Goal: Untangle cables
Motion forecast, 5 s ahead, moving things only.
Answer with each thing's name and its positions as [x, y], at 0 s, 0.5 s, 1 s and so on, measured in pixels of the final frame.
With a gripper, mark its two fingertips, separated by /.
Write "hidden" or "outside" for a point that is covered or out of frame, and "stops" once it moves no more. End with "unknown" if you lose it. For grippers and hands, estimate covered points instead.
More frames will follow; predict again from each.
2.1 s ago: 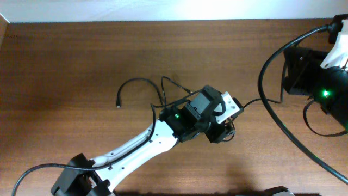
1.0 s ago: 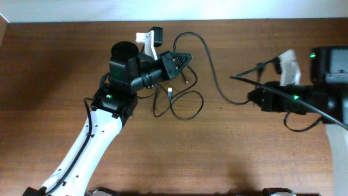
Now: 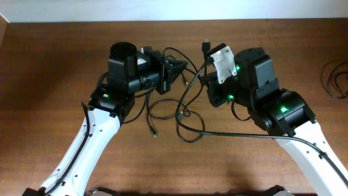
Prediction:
thicker black cable: [177, 86] [173, 95] [206, 78] [269, 47] [299, 39] [286, 50] [275, 53] [276, 49] stops
robot's left gripper: [186, 65]/[186, 65] [193, 63]/[193, 63] [182, 90]/[192, 67] [176, 100]/[187, 76] stops
robot's right gripper: [203, 77]/[203, 77] [200, 82]/[206, 78] [308, 7]/[308, 7] outside [325, 0]/[325, 0] [284, 21]/[285, 21] [264, 49]/[286, 55] outside [301, 85]/[337, 101] [268, 156]/[299, 168] [248, 193]/[273, 190]

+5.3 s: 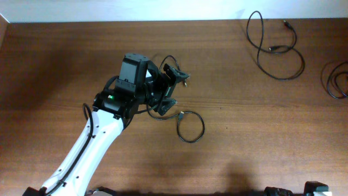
thin black USB cable: [175, 105] [175, 105] [175, 105] [175, 105] [175, 105] [172, 106] [168, 102] [164, 97] [157, 91] [150, 84] [143, 90]
robot's left gripper: [176, 100]/[187, 76] [176, 100]/[187, 76] [152, 113]/[165, 89] [150, 122]/[177, 117] [164, 109]/[187, 122] [179, 124]/[179, 125] [178, 81]/[180, 83] [145, 60]/[148, 61] [137, 49]/[140, 49] [124, 50]/[127, 50] [110, 49]/[113, 48]
robot's right gripper: [252, 190]/[279, 189] [266, 184]/[297, 190] [269, 182]/[301, 189] [269, 179]/[300, 187] [265, 179]/[295, 189] [266, 178]/[295, 188] [265, 174]/[294, 183] [246, 151]/[263, 160] [183, 122]/[196, 114] [142, 108]/[154, 93] [141, 127]/[155, 104]

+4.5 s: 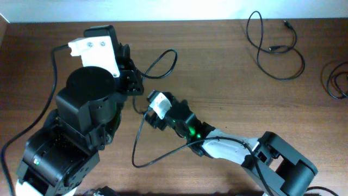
thin black USB cable: [150, 84] [143, 90] [141, 93] [143, 91] [148, 95] [155, 111] [164, 133] [159, 130] [190, 122] [287, 89] [320, 96]
robot's left gripper: [124, 50]/[127, 50] [110, 49]/[113, 48] [115, 55]/[118, 54] [115, 54]/[118, 54] [126, 55]/[128, 54] [174, 74]/[176, 74] [172, 84]/[174, 85] [146, 67]/[148, 68] [102, 59]/[117, 56] [124, 61]/[150, 61] [124, 61]/[150, 61]
robot's right gripper: [142, 108]/[154, 93] [141, 127]/[155, 104] [155, 125]/[174, 113] [167, 111]/[174, 109] [181, 111]/[181, 111] [179, 108]/[181, 107] [174, 126]/[187, 112] [177, 102]/[177, 102] [205, 91]/[205, 91] outside outside

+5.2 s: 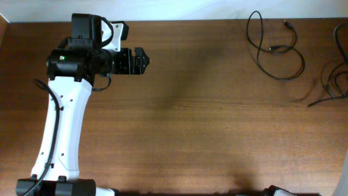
thin black USB cable: [331, 98] [314, 116] [296, 113] [286, 110] [281, 106] [285, 106] [305, 121] [312, 143] [311, 133] stops
robot's right gripper: outside [335, 116]/[336, 116] [314, 100]/[337, 119] [238, 72]/[257, 75] [240, 85]/[240, 85] [266, 55]/[266, 55] [298, 56]/[298, 56] [296, 89]/[305, 96] outside outside [346, 169]/[346, 169]

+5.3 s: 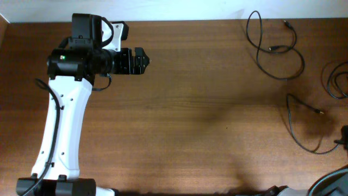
thin black USB cable: [310, 130] [279, 114] [269, 106] [273, 103] [280, 94] [292, 119] [319, 120] [302, 106] [290, 108] [296, 113] [296, 113]
robot's right gripper: outside [292, 102]/[307, 118] [284, 90]/[306, 103] [305, 123]/[306, 123] [325, 86]/[325, 86] outside outside [335, 103]/[335, 103] [308, 92]/[336, 108] [313, 138]/outside [316, 161]/outside

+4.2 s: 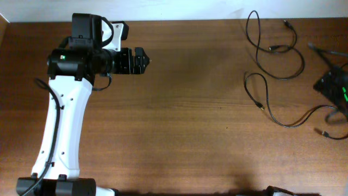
robot's right gripper: [327, 83]/outside [312, 160]/outside [310, 165]/outside [285, 165]/[323, 174] [241, 122]/[266, 116] [246, 124]/[274, 118] [254, 120]/[284, 116] [255, 116]/[286, 113] [253, 117]/[281, 116] [258, 117]/[287, 118] [258, 117]/[287, 118]

